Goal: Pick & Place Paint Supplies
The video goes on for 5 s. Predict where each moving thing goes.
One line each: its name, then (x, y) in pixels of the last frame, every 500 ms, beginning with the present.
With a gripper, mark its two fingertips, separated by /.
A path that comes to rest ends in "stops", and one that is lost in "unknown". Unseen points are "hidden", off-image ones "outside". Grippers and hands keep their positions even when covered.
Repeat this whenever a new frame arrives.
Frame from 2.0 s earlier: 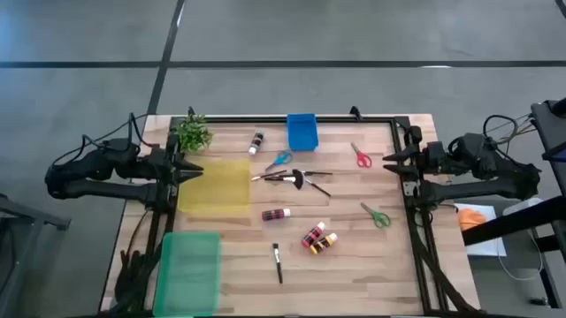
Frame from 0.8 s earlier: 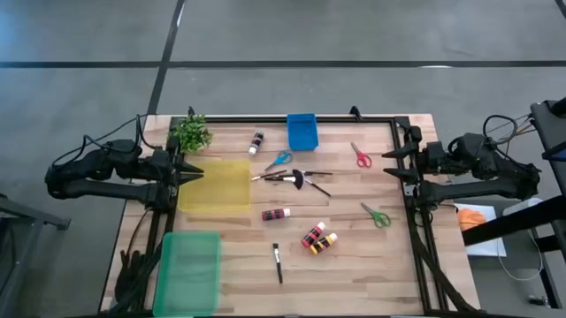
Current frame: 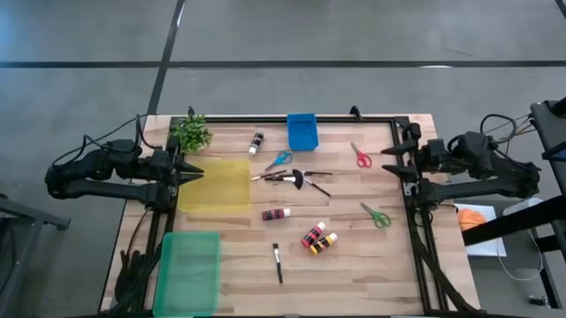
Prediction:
robot's left gripper: (205, 172)/(204, 176) (205, 172)/(204, 176) (205, 171)/(204, 175) (211, 162)/(210, 166) (210, 136)/(209, 139) (196, 118)/(197, 122) (225, 124)/(225, 128) stops
robot's right gripper: (380, 166)/(378, 153) (352, 150)/(352, 138) (360, 140)/(357, 128) (355, 125)/(355, 116) (359, 151)/(363, 144) (371, 198)/(378, 192) (377, 223)/(385, 218) (376, 231)/(384, 227) (371, 234)/(379, 229) (370, 232)/(378, 227) (367, 233)/(374, 228)

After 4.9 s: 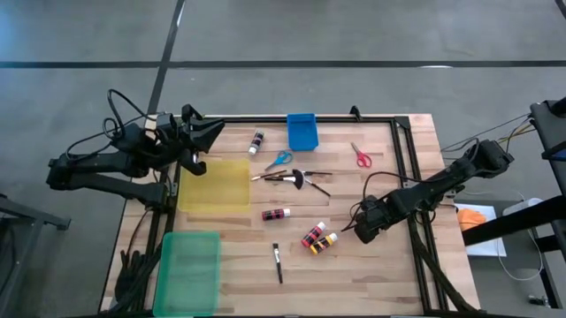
green scissors: hidden hidden hidden hidden hidden (312, 180) (285, 180) (248, 182) (229, 187) (232, 199) (231, 197)
robot's left gripper: (224, 120)/(225, 124) (224, 120)/(225, 124) (224, 120)/(225, 124) (225, 121)/(225, 125) (231, 128)/(232, 131) (239, 153)/(240, 156) (223, 176)/(223, 178) (203, 196)/(204, 198) stops
robot's right gripper: (368, 233)/(375, 227) (366, 233)/(373, 229) (373, 230)/(374, 230) (368, 228)/(368, 228) (352, 223)/(352, 223) (322, 197)/(322, 197) (282, 189)/(282, 189) (242, 190)/(242, 190) (232, 198)/(232, 198) (231, 196)/(231, 192) (269, 176)/(272, 168)

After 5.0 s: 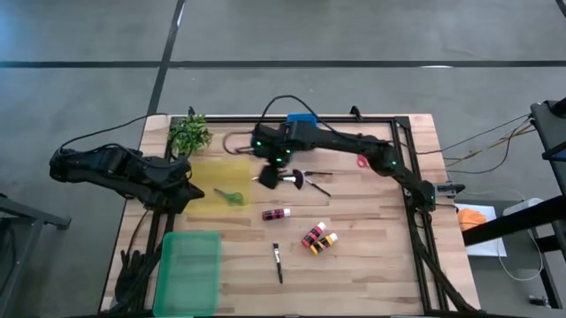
red scissors: (362, 157) (362, 157) (362, 157) (362, 157) (362, 157) (362, 157) (359, 157) (351, 156) (310, 164) (265, 173) (243, 178)
robot's left gripper: (204, 193)/(205, 195) (210, 189)/(211, 191) (218, 189)/(220, 192) (222, 188)/(223, 190) (222, 187)/(223, 189) (222, 187)/(223, 189) (222, 187)/(223, 189) (223, 187)/(224, 189) (222, 176)/(224, 178) (220, 178)/(222, 181) (219, 183)/(220, 186)
robot's right gripper: (269, 176)/(272, 168) (313, 173)/(318, 167) (349, 168)/(356, 164) (356, 167)/(363, 163) (363, 161)/(370, 158) (368, 165)/(375, 163) (370, 166)/(370, 166) (361, 159)/(361, 159) (324, 175)/(324, 175) (267, 174)/(268, 173) (240, 178)/(240, 178)

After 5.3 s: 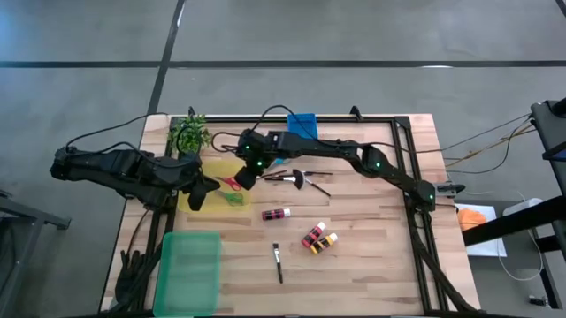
robot's left gripper: (219, 184)/(220, 186) (219, 184)/(220, 186) (219, 184)/(220, 186) (221, 183)/(222, 185) (225, 180)/(226, 182) (231, 178)/(231, 180) (237, 180)/(238, 182) (250, 181)/(251, 184) (282, 159)/(284, 168) (289, 163)/(290, 173) (287, 163)/(288, 170)
robot's right gripper: (240, 180)/(240, 180) (239, 180)/(241, 177) (261, 190)/(263, 183) (280, 165)/(285, 158) (286, 164)/(288, 156) (289, 160)/(289, 152) (284, 165)/(286, 157) (306, 147)/(311, 139) (327, 148)/(331, 142) (346, 148)/(349, 143) (349, 154)/(353, 149)

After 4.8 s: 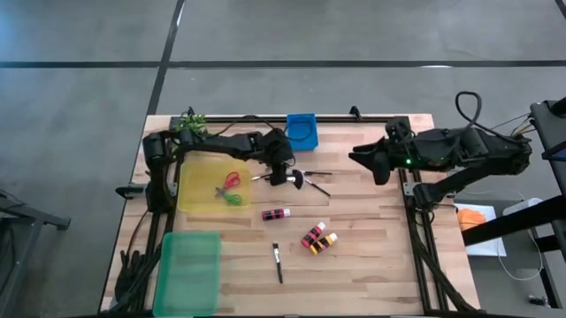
blue scissors: (280, 160) (280, 160) (280, 160) (280, 160) (280, 160) (280, 161) (280, 161) (274, 165) (254, 179) (243, 186) (241, 186)
robot's left gripper: (288, 162)/(289, 169) (287, 162)/(288, 169) (286, 158)/(288, 164) (286, 159)/(287, 166) (287, 163)/(288, 170) (287, 165)/(287, 166) (288, 168)/(288, 168) (284, 170)/(284, 170) (257, 184)/(257, 184) (225, 187)/(225, 187) (240, 187)/(241, 190)

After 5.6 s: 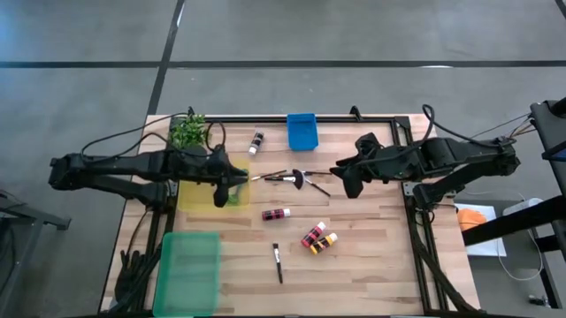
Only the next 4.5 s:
robot's left gripper: (248, 175)/(248, 180) (262, 158)/(263, 164) (257, 156)/(260, 168) (280, 173)/(280, 186) (299, 180)/(299, 189) (289, 176)/(289, 184) (284, 181)/(284, 189) (283, 184)/(283, 189) (283, 186)/(283, 188) (277, 191)/(276, 193)

